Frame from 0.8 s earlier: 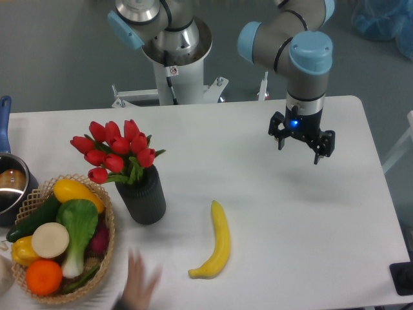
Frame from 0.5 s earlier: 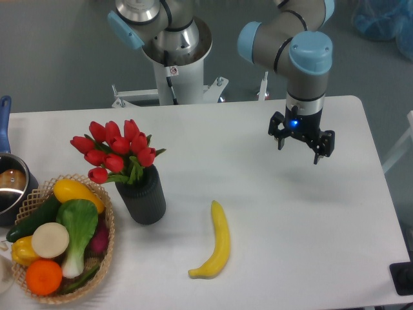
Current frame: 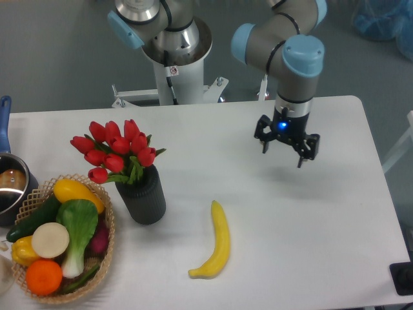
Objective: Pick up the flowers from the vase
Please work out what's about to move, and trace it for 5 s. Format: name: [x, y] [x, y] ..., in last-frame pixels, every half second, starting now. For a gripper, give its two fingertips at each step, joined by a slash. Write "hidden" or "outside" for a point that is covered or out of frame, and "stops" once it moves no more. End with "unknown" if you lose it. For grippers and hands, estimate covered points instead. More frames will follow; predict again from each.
red tulip bouquet: [120, 158] [120, 158] [120, 158] [121, 157] [114, 155] [105, 153] [105, 152] [105, 140] [105, 128] [114, 101] [146, 105]
gripper: [302, 164]/[269, 151] [244, 170]/[213, 152] [189, 178]/[161, 153] [161, 175]/[136, 147] [142, 173]/[120, 144] [121, 166]/[116, 158] [122, 162]/[122, 162] [119, 151]/[119, 151] [118, 140]/[118, 140] [123, 118]/[123, 118] [147, 104]/[147, 104]

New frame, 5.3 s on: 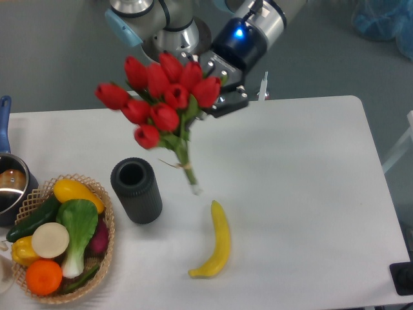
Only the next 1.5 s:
red tulip bouquet: [165, 108] [228, 154] [279, 189] [306, 192]
gripper: [177, 125]/[177, 125] [246, 154]/[246, 154] [290, 176]/[290, 176] [316, 177]/[315, 177]

